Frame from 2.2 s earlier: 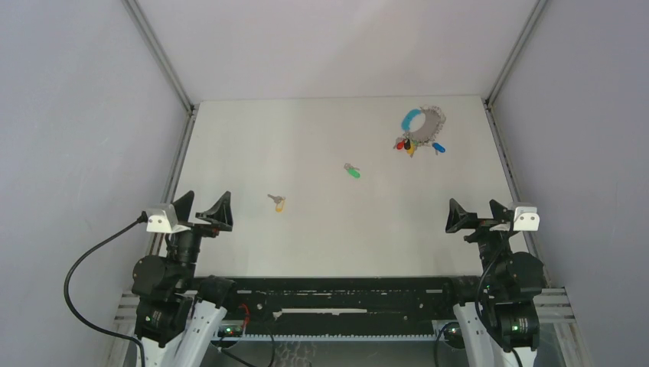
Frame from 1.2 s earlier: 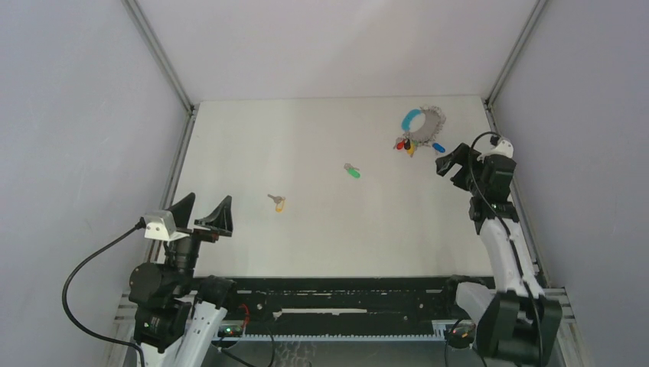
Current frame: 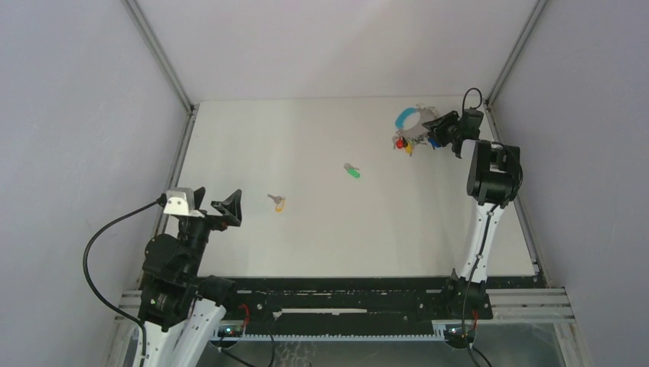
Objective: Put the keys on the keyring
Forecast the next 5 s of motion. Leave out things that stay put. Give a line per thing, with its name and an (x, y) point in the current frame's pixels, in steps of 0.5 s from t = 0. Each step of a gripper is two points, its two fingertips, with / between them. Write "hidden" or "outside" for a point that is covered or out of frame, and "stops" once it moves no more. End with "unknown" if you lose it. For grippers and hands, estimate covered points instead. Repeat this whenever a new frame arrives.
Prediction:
large metal keyring with blue handle and tagged keys: (418, 127) (408, 131) (410, 156) (410, 182) (386, 194) (366, 205) (355, 208) (349, 208) (342, 204) (337, 193) (332, 183)
robot's left gripper: (206, 186)/(239, 188) (207, 186)/(239, 188) (216, 186)/(247, 192) (246, 187)/(270, 195) (283, 200)/(301, 203) (304, 206)/(322, 207) (323, 212)/(337, 211) (332, 211)/(343, 210) (334, 207)/(339, 206) (325, 199)/(330, 200) (313, 166)/(321, 169)
robot's right gripper: (423, 125)/(427, 132) (418, 135)/(418, 136) (423, 163)/(423, 164) (423, 185)/(423, 186) (397, 203)/(397, 203) (377, 212)/(377, 212) (368, 213)/(368, 213) (361, 213)/(361, 213) (347, 213)/(347, 213) (346, 213)/(351, 210) (358, 208)/(372, 196)

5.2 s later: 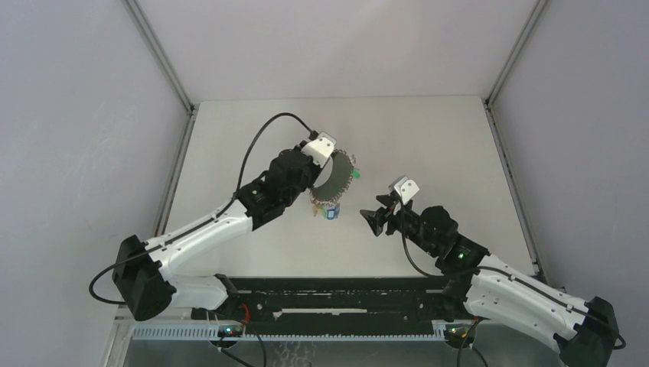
large metal keyring with blue handle and tagged keys: (331, 179) (326, 177) (323, 175) (321, 174) (321, 174) (321, 174) (321, 175) (323, 177) (325, 184) (323, 204) (325, 213)
robot's left gripper: (311, 156)/(318, 162) (304, 143)/(310, 150) (302, 145)/(307, 152) (302, 144)/(306, 151) (302, 145)/(307, 152) (302, 145)/(307, 152) (302, 145)/(307, 152) (301, 147)/(306, 154) (299, 157)/(306, 163) (305, 192)/(312, 195) (310, 210)/(321, 212)
robot's right gripper: (361, 211)/(375, 198) (350, 218)/(359, 203) (332, 216)/(336, 208) (318, 200)/(320, 196) (321, 196)/(325, 192) (320, 194)/(323, 190) (320, 192)/(322, 189) (321, 191)/(321, 191) (331, 199)/(331, 199) (335, 214)/(335, 213) (339, 217)/(339, 216)

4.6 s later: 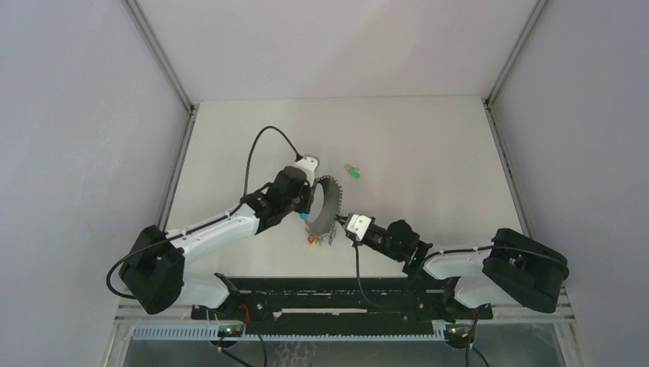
large metal keyring with blue handle and tagged keys: (322, 207) (326, 214) (343, 220) (348, 223) (349, 223) (346, 223) (343, 223) stops
robot's left gripper: (306, 197)/(313, 200) (311, 210)/(323, 212) (302, 211)/(317, 215) (317, 204)/(329, 219) (324, 202)/(334, 219) (334, 207)/(337, 221) (337, 213)/(339, 221) (338, 218)/(338, 220) stops

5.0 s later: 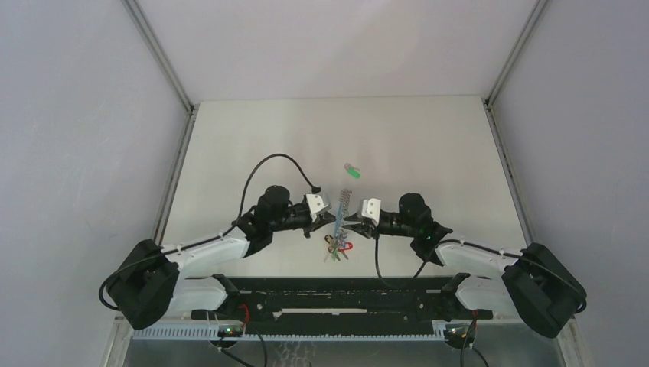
large metal keyring with blue handle and tagged keys: (341, 222) (334, 221) (330, 223) (328, 224) (331, 224) (338, 222) (333, 222) (331, 225) stops
robot's left gripper: (335, 219)/(335, 219) (334, 219)/(334, 219) (332, 222)/(332, 222) (332, 223)/(332, 223) (329, 213)/(332, 219) (326, 207)/(331, 219) (331, 211)/(333, 217) (332, 217)/(332, 217) (331, 221)/(331, 221) stops
robot's right gripper: (342, 224)/(343, 219) (339, 219)/(340, 213) (335, 221)/(336, 215) (332, 221)/(332, 220) (334, 216)/(334, 216) (333, 211)/(333, 210) (331, 212)/(331, 212) (331, 214)/(331, 214) (340, 218)/(341, 214) (337, 226)/(337, 221) (337, 223)/(337, 219)

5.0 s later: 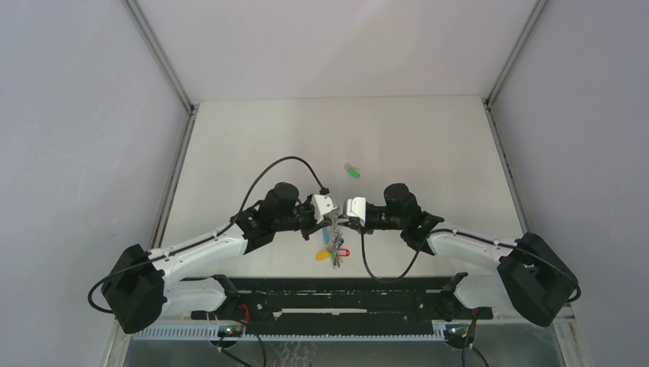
robot's left gripper: (332, 223)/(332, 223) (332, 224)/(332, 224) (332, 224)/(332, 224) (332, 221)/(332, 224) (331, 215)/(332, 220) (332, 218)/(333, 221) (333, 220)/(333, 220) (331, 221)/(331, 221) (328, 216)/(328, 216) (325, 214)/(325, 214) (324, 211)/(324, 211)
robot's right gripper: (337, 224)/(337, 219) (334, 224)/(334, 220) (333, 223)/(333, 221) (333, 221)/(333, 221) (333, 220)/(333, 219) (333, 220)/(333, 219) (333, 220)/(333, 220) (337, 217)/(337, 210) (347, 198)/(363, 173) (347, 175)/(368, 161) (345, 167)/(358, 161)

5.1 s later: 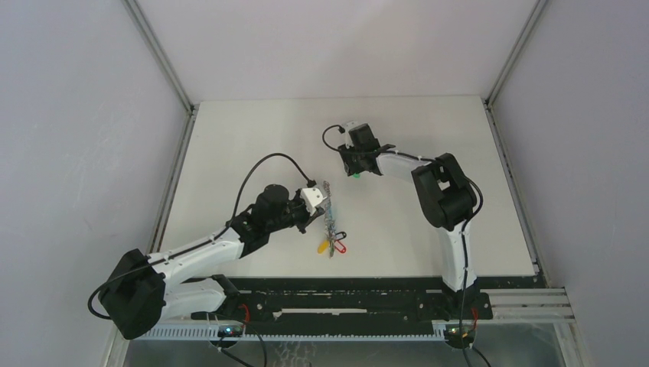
key with green tag: (353, 171) (359, 189) (371, 228) (376, 230) (376, 230) (376, 230) (377, 229) stops
robot's right gripper: (346, 170)/(355, 166) (354, 186)/(358, 184) (369, 229)/(374, 227) (368, 225)/(375, 222) (364, 229)/(371, 225) (366, 234)/(372, 229) (370, 230)/(370, 229) (376, 220)/(376, 220) (373, 217)/(377, 216) (370, 217)/(374, 215) (371, 226)/(375, 224)

